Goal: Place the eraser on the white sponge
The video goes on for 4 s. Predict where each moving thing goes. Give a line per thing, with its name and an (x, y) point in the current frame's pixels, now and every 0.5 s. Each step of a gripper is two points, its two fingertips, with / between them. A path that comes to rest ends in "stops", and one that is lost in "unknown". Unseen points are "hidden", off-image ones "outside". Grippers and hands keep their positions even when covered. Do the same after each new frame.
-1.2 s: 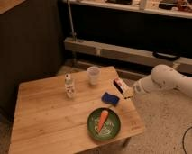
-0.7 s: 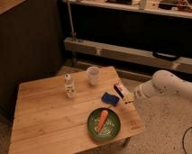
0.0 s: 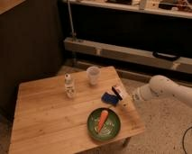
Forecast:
black eraser with white and red label: (119, 93) (119, 92) (114, 92) (114, 94) (112, 94) (111, 94) (110, 94) stops
robot's right gripper: (123, 99)/(124, 99) (123, 99)/(124, 98) (120, 99)/(120, 98) (119, 100)/(120, 99) (118, 100)/(118, 99) (116, 99)/(116, 99) (113, 100)/(116, 98) (110, 104)/(117, 95) (110, 105)/(119, 95)

